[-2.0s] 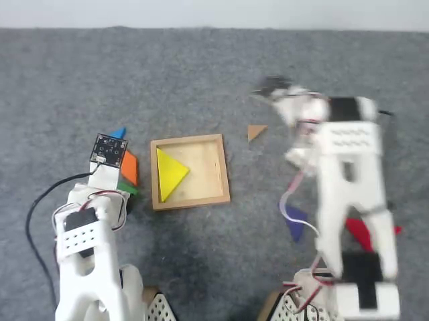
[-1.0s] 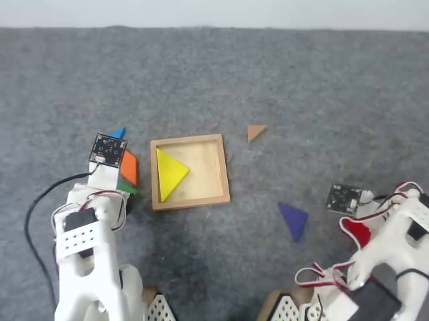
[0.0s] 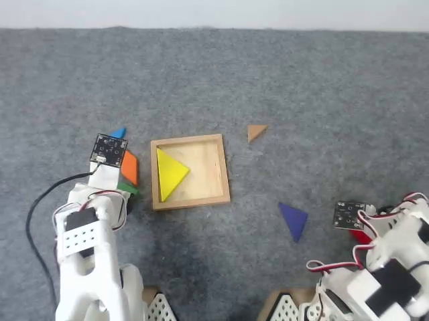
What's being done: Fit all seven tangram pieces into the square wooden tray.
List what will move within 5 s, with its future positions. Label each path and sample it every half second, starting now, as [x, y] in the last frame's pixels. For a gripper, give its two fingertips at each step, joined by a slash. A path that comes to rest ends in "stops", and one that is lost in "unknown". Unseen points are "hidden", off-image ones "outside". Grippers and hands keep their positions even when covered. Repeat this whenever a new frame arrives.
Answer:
large red triangle: [371, 233] [371, 233] [371, 232] [369, 232] [362, 232] [360, 231] [361, 230] [362, 230] stops
right gripper: [379, 225]/[375, 247] [379, 225]/[375, 247] [379, 225]/[375, 246] [377, 224]/[374, 246] [370, 223]/[366, 245] [365, 223]/[362, 245] [367, 222]/[364, 244] [370, 221]/[366, 243] [371, 220]/[368, 242] [373, 219]/[370, 241] [376, 219]/[373, 241]

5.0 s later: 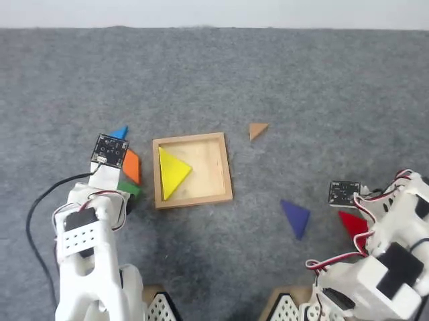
large red triangle: [364, 228] [364, 228] [365, 226] [366, 224] [366, 225] [365, 227] [370, 225] [356, 211] [306, 194] [275, 189] [260, 190]
right gripper: [376, 219]/[373, 241] [374, 221]/[371, 241] [375, 219]/[372, 240] [375, 218]/[372, 238] [375, 218]/[371, 238] [374, 220]/[370, 239] [377, 218]/[373, 237] [360, 203]/[355, 222] [310, 184]/[308, 203] [283, 180]/[284, 197] [274, 182]/[275, 199]

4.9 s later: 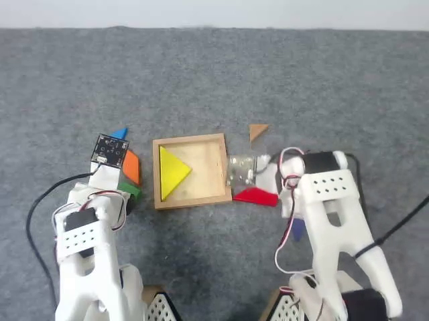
large red triangle: [261, 191] [258, 189] [253, 191] [252, 189] [252, 188] [251, 188] [249, 190] [247, 191] [247, 191] [247, 191] hidden
dark blue triangle: [296, 218] [296, 218] hidden [300, 219] [300, 219] [303, 224] [309, 234] [315, 245] [318, 249] stops
right gripper: [276, 182]/[277, 199] [267, 184]/[270, 201] [259, 186]/[265, 201] [259, 182]/[266, 198] [258, 179]/[267, 198] [265, 178]/[272, 196] [284, 176]/[284, 192] [302, 173]/[295, 188] [328, 195]/[318, 207] [260, 195]/[249, 209] [247, 181]/[235, 198]

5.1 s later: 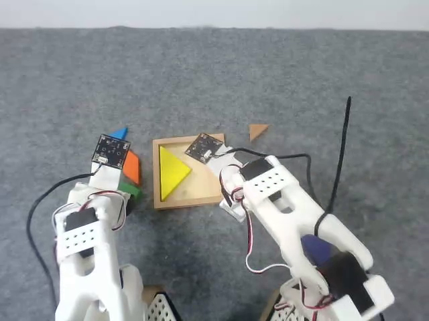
large red triangle: hidden hidden hidden hidden [247, 191] hidden hidden hidden hidden [192, 150] [192, 151]
left gripper: [111, 197]/[119, 199] [111, 197]/[119, 199] [111, 197]/[119, 199] [111, 197]/[119, 199] [111, 197]/[119, 199] [111, 197]/[119, 199] [111, 197]/[119, 199] [111, 197]/[119, 199] [103, 196]/[112, 197] [96, 195]/[104, 195] [92, 195]/[101, 194]
right gripper: [247, 181]/[234, 197] [245, 181]/[233, 197] [244, 181]/[232, 197] [243, 180]/[232, 195] [244, 179]/[234, 194] [235, 172]/[228, 188] [224, 163]/[220, 180] [212, 154]/[212, 172] [201, 149]/[203, 166] [191, 143]/[194, 161] [187, 141]/[190, 160]

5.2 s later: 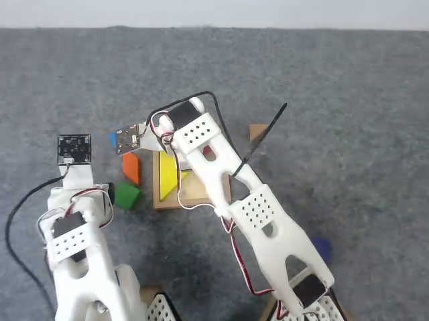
left gripper: [92, 195]/[101, 194] [92, 195]/[101, 194] [92, 195]/[101, 194] [92, 195]/[101, 194] [92, 195]/[101, 194] [92, 195]/[101, 194] [93, 195]/[102, 194] [117, 171]/[126, 173] [189, 139]/[198, 145] [247, 123]/[257, 131] [247, 121]/[259, 130]
right gripper: [186, 141]/[190, 160] [196, 123]/[195, 142] [249, 112]/[242, 127] [283, 137]/[272, 151] [304, 168]/[295, 184] [323, 199]/[318, 216] [327, 210]/[318, 223] [342, 212]/[330, 216] [356, 213]/[345, 212] [362, 217]/[351, 215] [362, 217]/[351, 215]

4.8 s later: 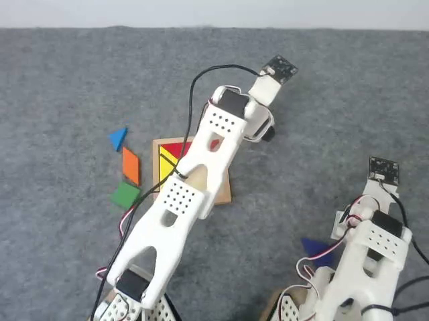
left gripper: [247, 121]/[259, 130] [247, 122]/[259, 130] [248, 122]/[261, 130] [250, 122]/[262, 130] [249, 127]/[260, 134] [247, 132]/[258, 138] [245, 136]/[258, 141] [244, 140]/[257, 142] [240, 140]/[253, 137] [240, 139]/[253, 136] [242, 141]/[255, 139]

